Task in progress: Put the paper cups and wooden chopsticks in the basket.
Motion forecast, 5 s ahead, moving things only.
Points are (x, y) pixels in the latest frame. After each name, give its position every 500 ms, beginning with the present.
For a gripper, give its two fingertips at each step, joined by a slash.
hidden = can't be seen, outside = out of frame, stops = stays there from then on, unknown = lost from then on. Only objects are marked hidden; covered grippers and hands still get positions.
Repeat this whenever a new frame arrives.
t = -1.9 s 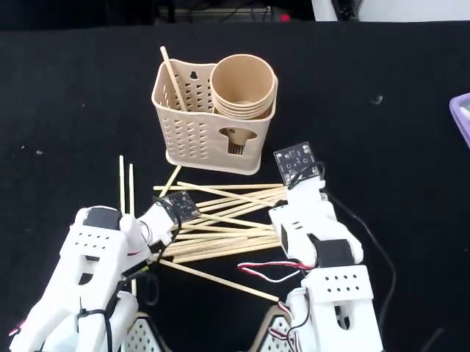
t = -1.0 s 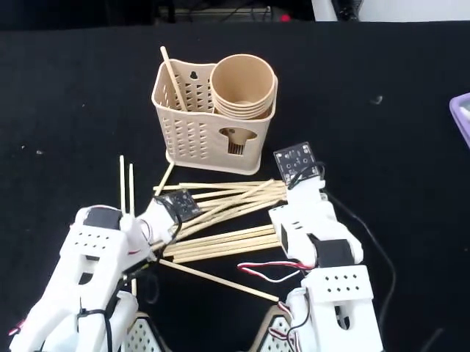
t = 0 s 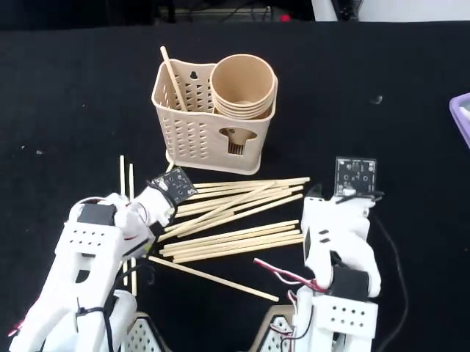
wooden chopstick: (215, 212) (215, 212) (202, 221) (190, 230) (177, 238) (178, 203) (179, 168) (178, 135) (172, 105) (167, 75) (166, 66)
wooden chopstick: (213, 279) (213, 279) (214, 279) (216, 280) (217, 281) (215, 284) (212, 287) stops
left gripper: (138, 230)/(151, 247) (138, 235)/(149, 254) (144, 238)/(153, 253) (151, 240)/(157, 251) (157, 242)/(162, 249) (152, 216)/(156, 222) (146, 190)/(151, 195) (145, 159)/(151, 163) (151, 121)/(159, 123) (157, 83)/(167, 83) (136, 97)/(151, 95)

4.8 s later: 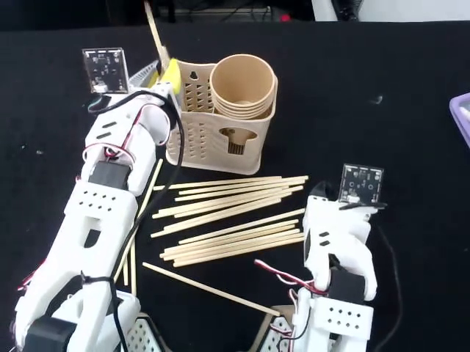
wooden chopstick: (164, 57) (170, 80) (173, 93) stops
wooden chopstick: (122, 220) (122, 220) (122, 220) (122, 220) (122, 220) (121, 219) (114, 219) (94, 177) (48, 94) (117, 29) (155, 40)
wooden chopstick: (132, 230) (132, 230) (132, 230) (132, 230) (130, 229) (125, 228) (117, 228) (98, 189) (57, 106) (124, 40) (159, 48)
left gripper: (160, 60)/(172, 59) (99, 152)/(119, 150) (77, 210)/(102, 207) (102, 211)/(127, 207) (111, 202)/(132, 199) (119, 194)/(130, 194) (114, 191)/(124, 191) (92, 162)/(104, 161) (42, 89)/(54, 87) (103, 15)/(119, 11) (137, 9)/(151, 7)
right gripper: (323, 182)/(347, 188) (319, 197)/(345, 196) (301, 214)/(324, 205) (273, 230)/(289, 214) (268, 235)/(282, 219) (270, 234)/(284, 217) (289, 226)/(305, 212) (301, 220)/(321, 210) (308, 211)/(330, 209) stops

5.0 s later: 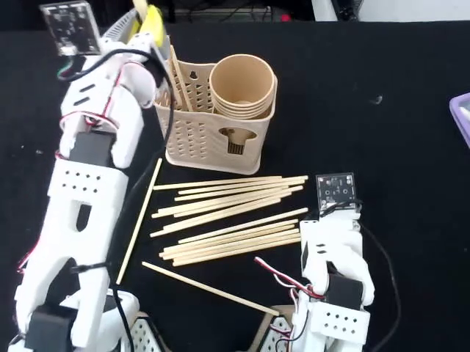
wooden chopstick: (155, 40) (161, 60) (167, 80) (171, 96) stops
wooden chopstick: (159, 48) (166, 65) (173, 82) (178, 95) stops
wooden chopstick: (239, 252) (239, 252) (239, 252) (239, 252) (239, 252) (239, 252) (239, 252) (240, 255) (242, 264) hidden hidden
wooden chopstick: (231, 245) (231, 245) (231, 245) (231, 245) (231, 245) (231, 245) (231, 245) (231, 249) (225, 255) (211, 241) (198, 207)
wooden chopstick: (242, 247) (242, 247) (242, 247) (242, 247) (242, 247) (242, 247) (242, 247) (242, 249) (244, 258) hidden hidden
left gripper: (137, 9)/(151, 7) (118, 83)/(136, 80) (99, 157)/(120, 154) (86, 219)/(108, 216) (92, 234)/(115, 230) (79, 236)/(101, 230) stops
right gripper: (309, 212)/(331, 210) (310, 212)/(333, 210) (312, 212)/(334, 210) (309, 215)/(331, 210) (292, 224)/(312, 211) (222, 267)/(227, 246) (225, 266)/(228, 246) (225, 266)/(228, 251) (225, 262)/(226, 253) (219, 248)/(220, 239) (210, 215)/(213, 206)

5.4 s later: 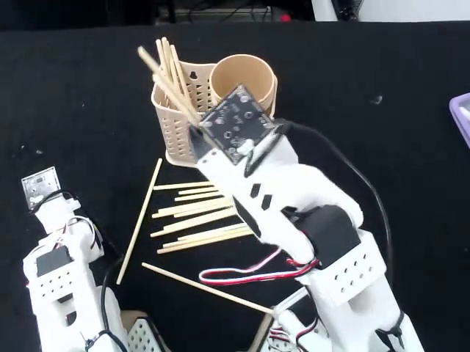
wooden chopstick: (207, 142) (170, 53) (169, 56) (172, 76) (178, 99) stops
wooden chopstick: (194, 115) (168, 40) (169, 48) (178, 73) (190, 97) stops
left gripper: (77, 239)/(98, 232) (77, 239)/(98, 232) (77, 239)/(98, 232) (77, 239)/(98, 232) (77, 239)/(98, 232) (77, 239)/(98, 232) (72, 241)/(92, 232) (55, 248)/(74, 236) (48, 251)/(66, 238) stops
right gripper: (193, 125)/(202, 119) (154, 38)/(167, 31) (156, 48)/(169, 41) (160, 61)/(177, 52) (190, 139)/(206, 125) (227, 238)/(234, 219) (238, 286)/(239, 265) (236, 292)/(236, 271) (223, 293)/(225, 271) (221, 292)/(225, 269) (233, 283)/(237, 262)

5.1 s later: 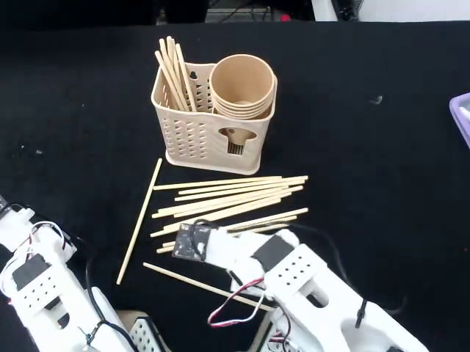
wooden chopstick: (211, 289) (211, 289) (214, 288) (218, 287) (221, 286) (218, 282) (219, 279) (219, 279) (219, 279) (219, 279) (217, 274)
right gripper: (236, 281)/(240, 260) (229, 291)/(233, 268) (230, 291)/(233, 269) (233, 290)/(234, 268) (236, 288)/(235, 266) (236, 284)/(236, 264) (241, 281)/(242, 260) (237, 286)/(237, 264) (242, 286)/(241, 266) (247, 286)/(246, 267) (239, 277)/(239, 264)

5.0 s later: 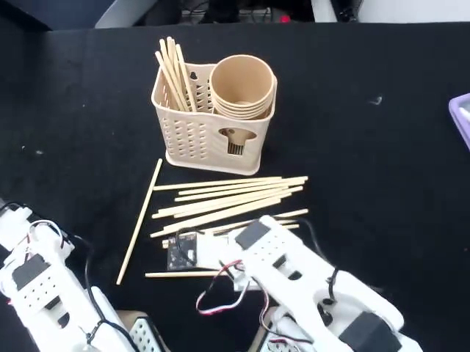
wooden chopstick: (217, 274) (222, 279) (221, 279) (221, 279) (220, 278) (202, 248) (168, 128) (170, 45) (168, 39) (173, 96) (177, 103)
wooden chopstick: hidden (261, 274) hidden hidden (259, 280) (248, 249) (210, 155) (180, 68) (172, 57) (172, 103) (173, 106)
right gripper: (239, 277)/(239, 264) (245, 274)/(246, 254) (241, 280)/(242, 261) (237, 286)/(237, 268) (236, 282)/(236, 275) (225, 254)/(225, 247) (169, 131)/(180, 124) (159, 32)/(175, 28) (159, 36)/(173, 32) (184, 82)/(209, 71) (211, 116)/(236, 103)

